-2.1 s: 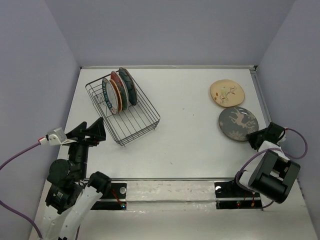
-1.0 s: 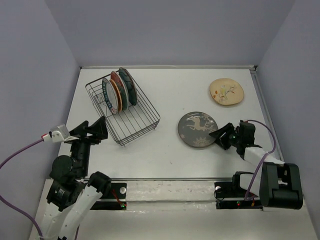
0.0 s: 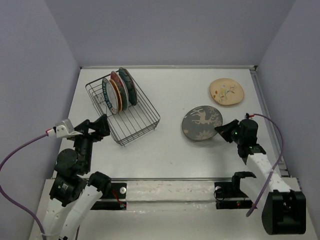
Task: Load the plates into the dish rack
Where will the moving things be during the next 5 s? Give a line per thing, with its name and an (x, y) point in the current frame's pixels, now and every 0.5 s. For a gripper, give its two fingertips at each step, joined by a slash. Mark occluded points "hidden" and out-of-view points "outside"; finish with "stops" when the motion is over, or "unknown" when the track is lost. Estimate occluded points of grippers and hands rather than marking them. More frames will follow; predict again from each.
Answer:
grey plate with deer pattern: (202, 123) (173, 84) (118, 78) (110, 87) (106, 92) (105, 95) (105, 97) stops
robot's left gripper: (89, 118)/(106, 112) (87, 117)/(104, 111) (72, 124)/(88, 112) (71, 125)/(86, 113) (71, 125)/(87, 113) (72, 124)/(88, 113) (73, 124)/(88, 113) (73, 124)/(89, 113) (78, 122)/(94, 112) (81, 119)/(98, 110) (81, 119)/(98, 110)
robot's right gripper: (214, 127)/(215, 128) (196, 85)/(197, 85) (133, 70)/(134, 70) (118, 77)/(118, 76) (115, 81)/(116, 80) (112, 85)/(112, 85) (109, 87)/(110, 86) (107, 94)/(115, 91) (134, 80)/(148, 75) (233, 96)/(240, 105) (234, 97)/(238, 107)

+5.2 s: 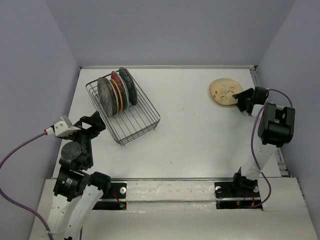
grey plate with deer pattern: (106, 97) (106, 97) (106, 97) (106, 97) (106, 97) (106, 97) (108, 97) (112, 97) stops
cream plate with bird pattern: (226, 91) (209, 83) (180, 70) (139, 75) (99, 88) (97, 88) (99, 93) (103, 96) (103, 97) (104, 98) (107, 100)
robot's left gripper: (81, 119)/(98, 110) (80, 119)/(97, 110) (81, 118)/(98, 110) (77, 120)/(94, 111) (72, 123)/(87, 112) (72, 123)/(88, 112) (77, 116)/(93, 105) (82, 95)/(95, 82) (81, 100)/(93, 87) (82, 102)/(94, 90) (83, 104)/(95, 91)
robot's right gripper: (233, 95)/(236, 102) (232, 98)/(233, 99) (205, 72)/(205, 73) (138, 66)/(139, 66) (113, 80)/(114, 80) (110, 82)/(111, 82) (111, 89)/(112, 89) (117, 92)/(118, 91) (112, 93)/(113, 93) (111, 97)/(113, 96) (108, 100)/(119, 97)

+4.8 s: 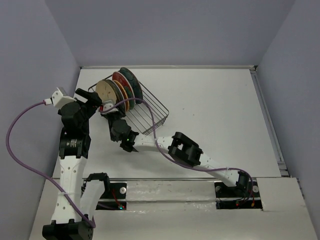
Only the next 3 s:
robot's left gripper: (83, 104)/(96, 92) (81, 101)/(93, 89) (86, 113)/(98, 102) (96, 115)/(108, 108) (104, 113)/(109, 111) (108, 112)/(123, 109) (107, 111)/(124, 114)
robot's right gripper: (110, 100)/(117, 98) (106, 92)/(120, 88) (118, 97)/(128, 93) (135, 109)/(137, 109) (151, 100)/(157, 98) (164, 108)/(176, 105) (193, 105)/(207, 100)

